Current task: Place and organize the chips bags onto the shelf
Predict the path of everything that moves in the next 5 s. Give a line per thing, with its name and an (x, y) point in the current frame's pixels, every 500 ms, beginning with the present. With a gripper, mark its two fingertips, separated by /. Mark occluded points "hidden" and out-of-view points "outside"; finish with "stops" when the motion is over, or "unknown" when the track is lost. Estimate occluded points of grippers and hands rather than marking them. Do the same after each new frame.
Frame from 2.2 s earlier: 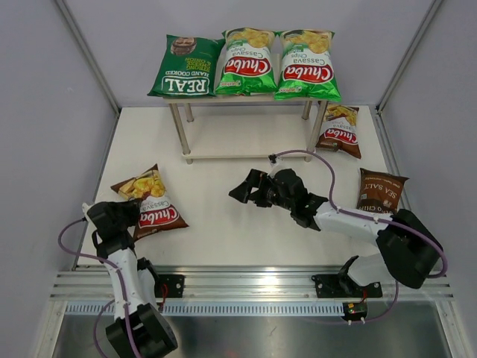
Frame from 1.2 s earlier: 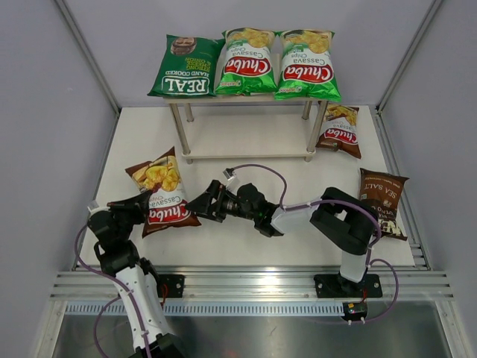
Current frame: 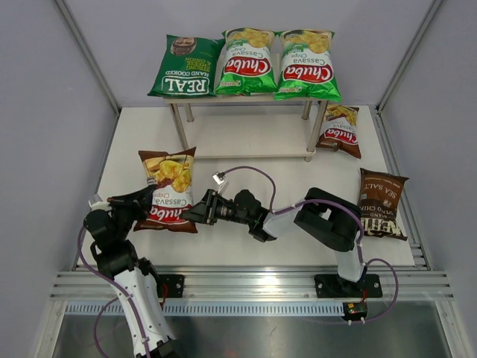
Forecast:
brown Chuba cassava chips bag: (168, 191) (185, 191) (211, 187) (219, 167) (213, 146) (218, 150) (224, 141) (219, 134) (212, 130) (207, 127) (207, 128)
robot's left gripper: (153, 185)/(153, 185) (154, 192)/(149, 177) (140, 191)/(144, 171) (146, 198)/(160, 184) (149, 203)/(165, 189) (151, 204)/(166, 191) (151, 203)/(167, 191) stops
robot's right gripper: (180, 215)/(183, 216) (185, 217)/(186, 217) (217, 198)/(217, 198) (223, 170)/(223, 170) (219, 158)/(219, 158) (225, 166)/(225, 166) (236, 158)/(238, 159) (231, 150)/(234, 151) (224, 146)/(226, 147) (216, 144)/(219, 145) (211, 145)/(218, 147)

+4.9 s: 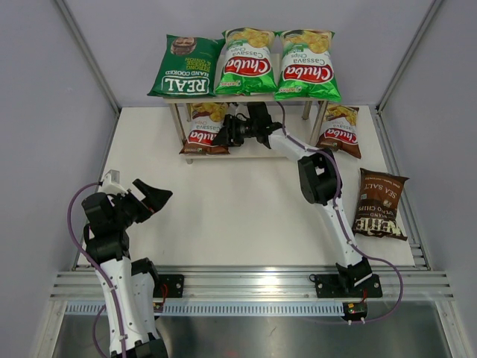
brown Chuba cassava chips bag: (340, 131) (340, 131) (340, 131) (340, 131) (340, 131) (340, 131) (340, 131) (339, 130) (339, 131) (351, 139) (361, 151)
robot's left gripper: (154, 203)/(170, 191) (155, 203)/(171, 192) (156, 203)/(172, 192) (145, 197)/(163, 183) (155, 193)/(175, 183) (164, 194)/(185, 189) (179, 199)/(200, 200) (183, 201)/(204, 204) (185, 201)/(205, 204) (185, 201)/(205, 204) (194, 193)/(212, 191)
robot's right gripper: (212, 145)/(218, 146) (216, 150)/(230, 153) (226, 166)/(240, 170) (253, 198)/(271, 200) (321, 172)/(340, 186) (362, 156)/(374, 177) (361, 130)/(371, 146) (353, 132)/(363, 145) (339, 140)/(342, 144) (352, 144)/(352, 144) (356, 159)/(356, 159)

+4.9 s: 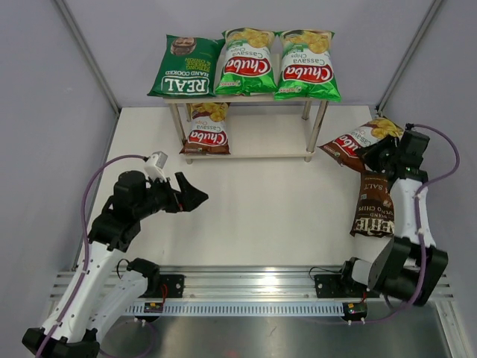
brown Chuba cassava chips bag: (362, 144) (353, 179) (333, 184) (332, 180) (321, 180) (304, 182) (287, 183) (265, 144) (259, 130) (259, 132) (256, 134)
robot's left gripper: (188, 195)/(207, 195) (239, 207)/(252, 200) (285, 191)/(299, 184) (301, 184)/(315, 178) (298, 187)/(304, 185) (285, 197)/(289, 197) (270, 188)/(274, 188) (256, 152)/(260, 149) (254, 136)/(258, 132) (250, 146)/(259, 138) (245, 153)/(255, 144)
robot's right gripper: (357, 152)/(357, 152) (342, 188)/(342, 188) (326, 195)/(326, 195) (321, 190)/(321, 190) (314, 198)/(317, 201) (313, 198)/(323, 205) (319, 196)/(334, 204) (321, 192)/(336, 200) (317, 193)/(330, 195) stops

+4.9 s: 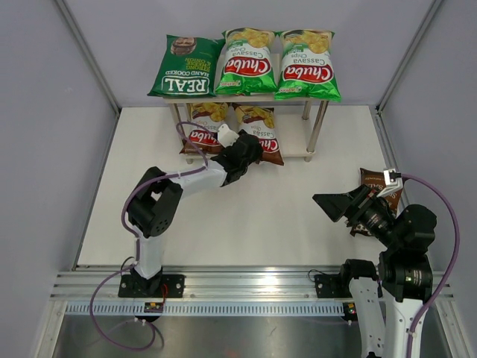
brown Chuba cassava chips bag: (258, 134) (248, 131) stops
robot's left gripper: (246, 153)/(256, 144) (239, 144)/(245, 138) (247, 142)/(252, 138) (250, 142)/(255, 139) (235, 154)/(248, 145) (228, 157)/(247, 146) (224, 152)/(246, 145) (247, 146)/(265, 146) (227, 189)/(251, 193) (201, 211)/(222, 221) (194, 217)/(214, 229)
robot's right gripper: (315, 195)/(328, 196) (315, 195)/(327, 196) (315, 195)/(327, 196) (315, 195)/(328, 196) (315, 195)/(328, 196) (315, 195)/(327, 196) (316, 194)/(327, 195) (320, 188)/(336, 191) (354, 172)/(375, 191) (388, 170)/(407, 190) (386, 177)/(404, 195)

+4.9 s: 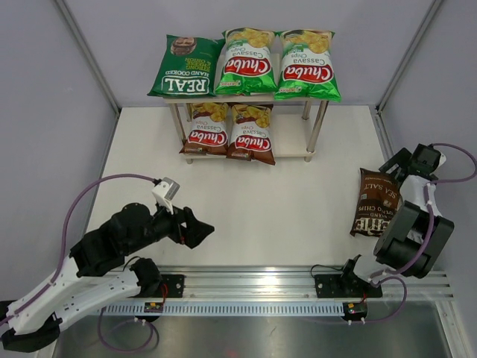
dark brown Kettle sea salt chips bag: (379, 204) (372, 204) (364, 204) (354, 203) (333, 199) (325, 194) (318, 193) (305, 194) (281, 184) (268, 170) (275, 168)
robot's left gripper: (193, 215)/(213, 227) (196, 219)/(216, 231) (194, 217)/(216, 227) (226, 219)/(244, 229) (267, 198)/(283, 208) (300, 205)/(313, 221) (298, 205)/(313, 221) (298, 213)/(301, 217) (284, 208)/(287, 212) (271, 188)/(275, 192) (283, 190)/(286, 195)
robot's right gripper: (387, 172)/(406, 190) (383, 180)/(391, 192) (375, 185)/(375, 185) (370, 184)/(370, 184) (350, 179)/(350, 179) (337, 174)/(337, 174) (327, 170)/(327, 170) (319, 167)/(317, 172) (314, 164)/(321, 176) (305, 208)/(305, 211) (309, 191)/(303, 191)

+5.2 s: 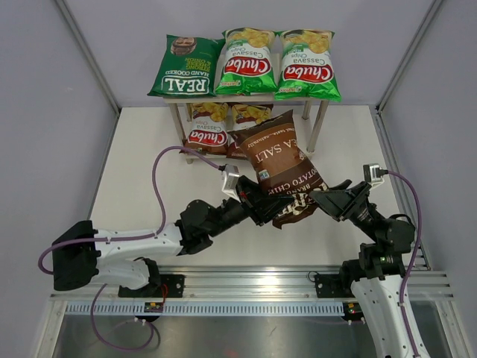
dark brown Kettle sea salt chips bag: (280, 169) (286, 169) (287, 177) (284, 178) (283, 150) (282, 131) (284, 125) (286, 123) (287, 125) stops
robot's left gripper: (289, 190)/(293, 195) (294, 192)/(298, 198) (269, 192)/(281, 211) (208, 200)/(234, 200) (195, 202)/(224, 201) (190, 206)/(218, 209) (189, 205)/(216, 213) (187, 209)/(214, 218) (187, 209)/(213, 218) (186, 210)/(212, 218) (168, 202)/(197, 202)
robot's right gripper: (310, 191)/(304, 189) (308, 192)/(306, 191) (305, 196)/(305, 195) (298, 194)/(298, 196) (294, 158)/(294, 161) (292, 139)/(292, 142) (291, 133)/(291, 136) (294, 132)/(294, 136) (294, 138)/(293, 142) (293, 141)/(293, 146) (292, 135)/(295, 149)

